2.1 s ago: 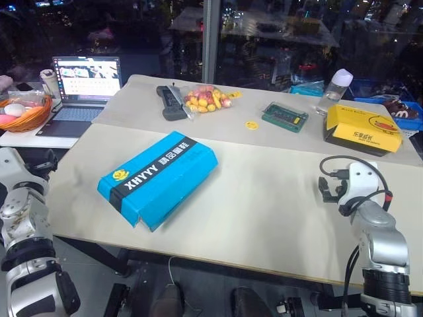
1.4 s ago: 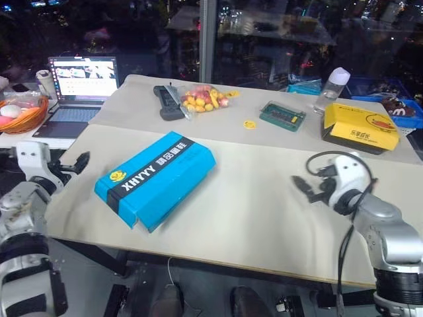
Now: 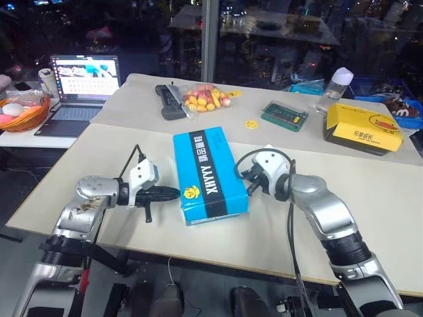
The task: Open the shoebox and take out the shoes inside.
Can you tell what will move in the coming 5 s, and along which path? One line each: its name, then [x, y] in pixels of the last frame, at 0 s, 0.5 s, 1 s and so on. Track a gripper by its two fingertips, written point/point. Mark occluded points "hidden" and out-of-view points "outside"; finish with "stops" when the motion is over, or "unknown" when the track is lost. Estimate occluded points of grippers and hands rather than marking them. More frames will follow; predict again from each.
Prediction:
blue shoebox: [210, 176] [207, 176] [205, 177] [204, 177] [204, 177] [200, 176] [186, 171] [173, 174] [161, 177] stops
left gripper: [180, 192]/[180, 195] [177, 174]/[177, 177] [174, 158]/[174, 161] [164, 164]/[164, 166] [142, 210]/[143, 212] [150, 225]/[152, 228] [149, 226]/[150, 229] [127, 201]/[128, 204] [106, 176]/[106, 178] [111, 183]/[111, 185] [117, 182]/[117, 185]
right gripper: [239, 174]/[241, 172] [237, 182]/[238, 179] [237, 186]/[238, 183] [238, 187]/[238, 185] [235, 188]/[236, 185] [228, 183]/[229, 180] [208, 163]/[208, 161] [199, 154]/[199, 151] [190, 144]/[190, 141] [185, 162]/[187, 154] [178, 183]/[182, 169]

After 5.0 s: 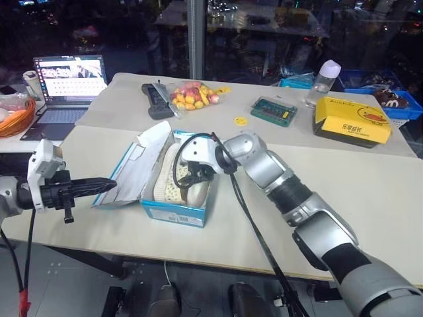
blue shoebox: [163, 176] [167, 176] [170, 176] [174, 176] [167, 172] [154, 175] [148, 176] stops
cream child's shoe: [171, 174] [175, 172] [179, 170] [182, 168] [170, 139] [219, 123] [315, 167] [303, 167] stops
cream child's shoe: [196, 178] [200, 178] [205, 177] [210, 176] [194, 171] [180, 174] [172, 174] stops
left gripper: [117, 182]/[117, 185] [117, 181]/[117, 184] [118, 180]/[118, 182] [118, 178]/[118, 180] [118, 177]/[118, 180] [122, 176]/[122, 179] [125, 177]/[125, 180] [127, 177]/[127, 179] [130, 176]/[130, 179] [129, 178]/[129, 181] [127, 180]/[127, 183]
right gripper: [178, 183]/[182, 169] [180, 176]/[182, 166] [183, 168]/[185, 161] [186, 159]/[187, 157] [176, 124]/[176, 122] [225, 110]/[226, 108] [313, 160]/[313, 158] [276, 160]/[277, 137] [197, 145]/[187, 115] [185, 171]/[155, 151] [182, 179]/[154, 172]

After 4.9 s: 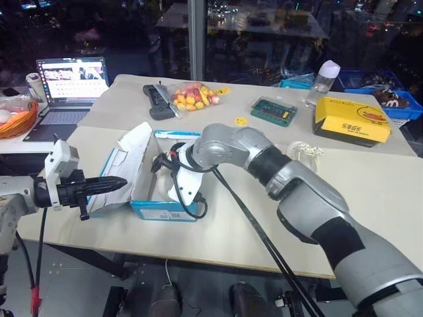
blue shoebox: [149, 174] [147, 174] [147, 174] [141, 170] [146, 169] [139, 171] [145, 169] [151, 168] [155, 168] stops
cream child's shoe: [303, 167] [303, 167] [303, 167] [303, 167] [308, 167] [301, 162] [305, 167] [308, 170] [317, 173] [315, 174] [313, 175]
cream child's shoe: [171, 174] [170, 173] [165, 166] [135, 124] [210, 59] [290, 123] [268, 100] [280, 142] [285, 171] [283, 173] [282, 174]
left gripper: [127, 180]/[127, 183] [128, 179]/[128, 182] [128, 177]/[128, 180] [129, 177]/[129, 180] [132, 175]/[132, 178] [139, 174]/[139, 176] [139, 174]/[139, 177] [140, 172]/[140, 175] [135, 171]/[136, 174] [105, 167]/[106, 169] [74, 162]/[77, 163]
right gripper: [183, 180]/[152, 172] [177, 176]/[163, 175] [171, 164]/[161, 160] [141, 114]/[142, 102] [223, 48]/[220, 42] [299, 125]/[295, 116] [280, 103]/[275, 94] [289, 152]/[288, 144] [294, 187]/[300, 175] [303, 178]/[307, 170] [311, 169]/[314, 164]

